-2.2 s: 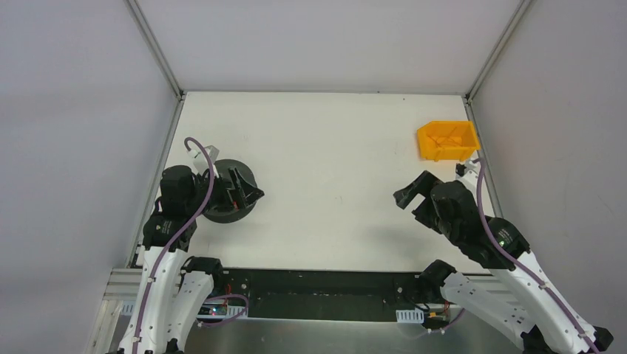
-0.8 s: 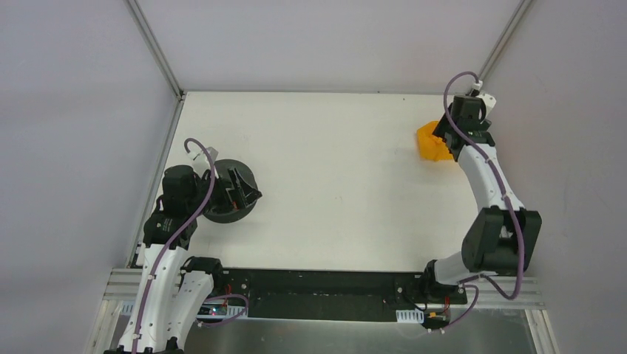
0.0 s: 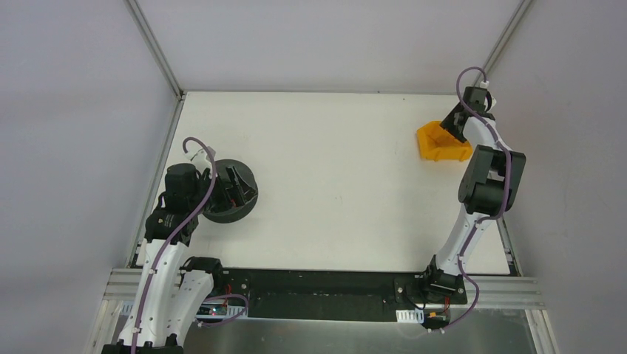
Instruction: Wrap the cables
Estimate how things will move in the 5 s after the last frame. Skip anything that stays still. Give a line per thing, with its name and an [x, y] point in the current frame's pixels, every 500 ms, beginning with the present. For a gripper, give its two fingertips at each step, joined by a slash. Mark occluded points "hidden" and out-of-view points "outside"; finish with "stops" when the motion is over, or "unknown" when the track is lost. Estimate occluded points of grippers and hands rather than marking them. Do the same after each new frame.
thin red cable: [447, 141] [448, 139] [410, 101] [355, 180] [355, 205] [354, 206] [353, 206] [355, 207] [354, 223] [354, 230] [351, 230]
robot's left gripper: [233, 197]/[255, 191] [231, 199]/[254, 192] [239, 201]/[260, 194] [247, 198]/[265, 193] [248, 199]/[267, 195] [241, 196]/[261, 192] [240, 196]/[260, 192] [250, 195]/[266, 195] [297, 200]/[302, 212] [314, 204]/[313, 224] [321, 219]/[319, 227]
robot's right gripper: [447, 128]/[457, 135] [455, 122]/[455, 122] [430, 74]/[430, 74] [396, 136]/[396, 136] [395, 188]/[401, 192] [336, 223]/[346, 217] [320, 237]/[330, 225] [318, 222]/[318, 222] [320, 238]/[320, 238] stops

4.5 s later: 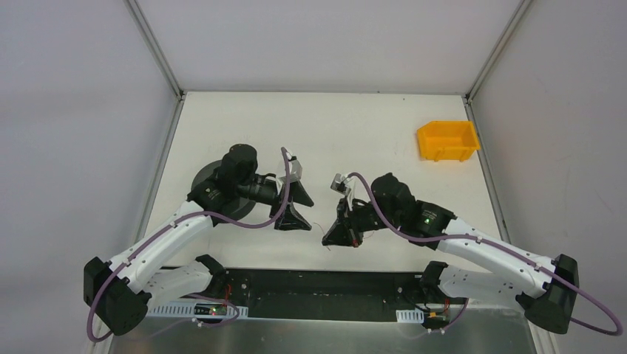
thin red cable: [354, 230] [351, 230] [345, 224] [345, 217] [346, 214] [341, 214] [335, 221] [337, 220] [342, 216] [349, 214] [355, 212]
robot's left gripper: [315, 205]/[313, 225] [321, 220]/[319, 226] [318, 204]/[318, 204] [316, 187]/[316, 187] [314, 188]/[314, 188] [309, 197]/[309, 197] [297, 199]/[306, 209] [286, 185]/[299, 196] [244, 188]/[263, 196] [242, 191]/[255, 200] [241, 190]/[245, 196]
robot's right gripper: [322, 242]/[322, 242] [320, 240]/[320, 240] [333, 223]/[341, 213] [327, 218]/[337, 205] [325, 203]/[326, 202] [332, 191]/[332, 191] [338, 207]/[338, 207] [339, 212]/[339, 212] [361, 203]/[361, 203] [376, 202]/[376, 202] [380, 204]/[380, 204]

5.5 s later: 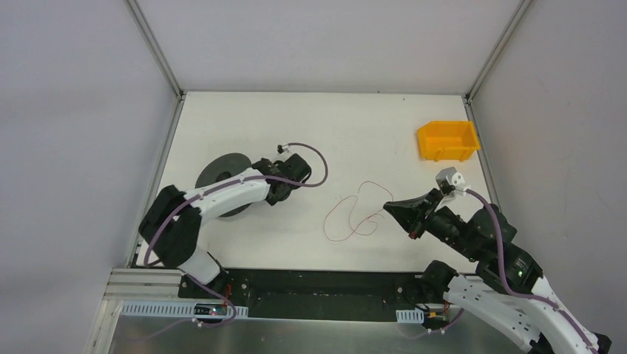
thin red cable: [358, 212] [372, 189] [418, 147] [387, 181] [383, 183] [379, 182] [375, 181] [369, 181] [365, 182] [361, 183] [357, 183]
dark grey spool: [226, 185] [281, 198] [290, 211] [294, 211] [298, 207] [302, 206] [305, 205] [310, 203] [316, 199] [321, 196] [316, 193]
robot's left gripper: [244, 181]/[244, 181] [270, 187]/[270, 187] [279, 198]/[279, 198] [279, 197]/[284, 201] [279, 200]/[281, 201] [285, 198]/[285, 198] [285, 195]/[291, 200] [270, 183]/[280, 187] [265, 185]/[282, 192] [285, 183]/[301, 194] [289, 183]/[304, 194]
robot's right gripper: [384, 203]/[384, 203] [402, 152]/[402, 152] [427, 93]/[427, 93] [373, 170]/[373, 170] [366, 172]/[366, 172] [359, 164]/[359, 164] [345, 161]/[345, 161] [328, 170]/[328, 170] [318, 178]/[318, 178] stops

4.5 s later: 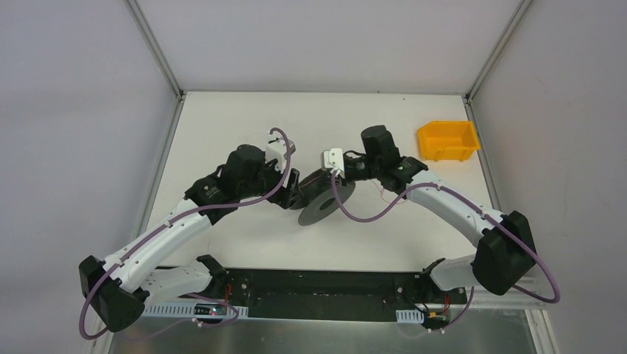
robot's left gripper: [285, 183]/[302, 194] [289, 183]/[304, 193] [296, 192]/[305, 199] [281, 172]/[299, 184] [279, 167]/[295, 177] [291, 174]/[303, 185] [297, 175]/[305, 184] [298, 173]/[306, 181] stops

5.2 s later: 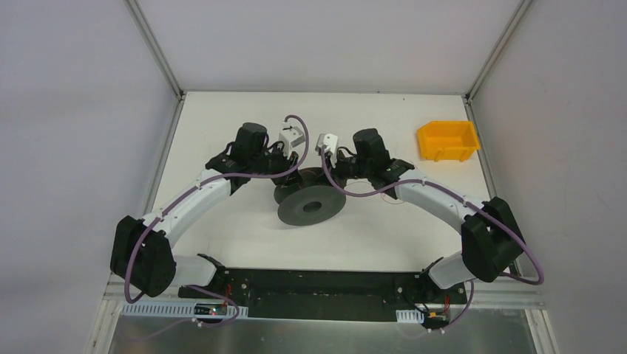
thin red cable: [355, 183] [355, 184] [343, 184] [336, 189] [333, 190] [331, 190] [328, 182] [324, 176] [321, 176] [315, 182] [307, 190]
dark grey spool: [310, 196] [309, 198] [290, 197] [288, 205] [287, 205] [286, 202] [278, 186] [269, 177] [264, 177] [261, 175] [258, 173]
robot's left gripper: [301, 176]/[303, 178] [302, 179]/[302, 179] [279, 182]/[279, 182] [275, 192]/[275, 192] [274, 192]/[274, 192] [271, 193]/[271, 193] [261, 177]/[261, 177] [248, 157]/[248, 157] [245, 159]/[245, 159] [240, 155]/[240, 155] [231, 155]/[231, 155]
robot's right gripper: [315, 179]/[315, 179] [315, 180]/[316, 177] [320, 176]/[327, 162] [328, 185]/[337, 170] [333, 203]/[340, 184] [331, 197]/[338, 180] [330, 189]/[331, 187] [359, 115]/[359, 115] [346, 181]/[346, 181] [330, 203]/[330, 203] [315, 222]/[315, 222]

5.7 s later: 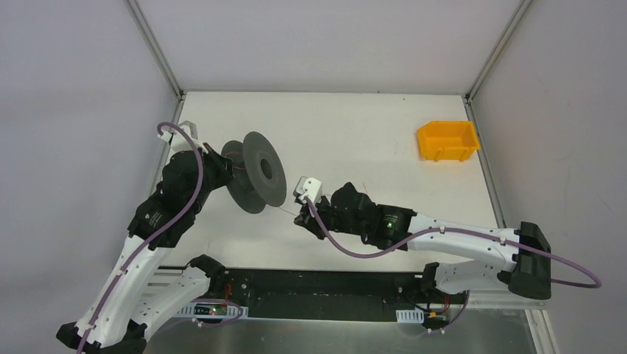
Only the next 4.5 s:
thin red cable: [296, 201] [297, 197] [299, 200] [294, 203] [297, 205] [308, 203] [303, 200] [295, 198] [285, 197] [275, 197]
dark grey spool: [254, 172] [263, 187] [266, 198] [268, 208] [268, 215] [270, 213] [270, 206] [263, 196] [252, 183] [243, 171]
robot's left gripper: [230, 159]/[230, 159] [244, 171]/[244, 171] [251, 179]/[251, 179] [256, 186]/[256, 186] [258, 191]/[258, 191] [261, 187]/[261, 187] [257, 181]/[257, 181] [252, 177]/[252, 177] [237, 166]/[237, 166] [216, 160]/[216, 160]
robot's right gripper: [295, 221]/[295, 221] [292, 206]/[292, 206] [288, 186]/[288, 185] [283, 178]/[283, 177] [288, 162]/[288, 162] [311, 181]/[312, 180] [314, 201]/[319, 194] [314, 208]/[321, 198] [316, 219]/[316, 218] [297, 236]/[297, 236]

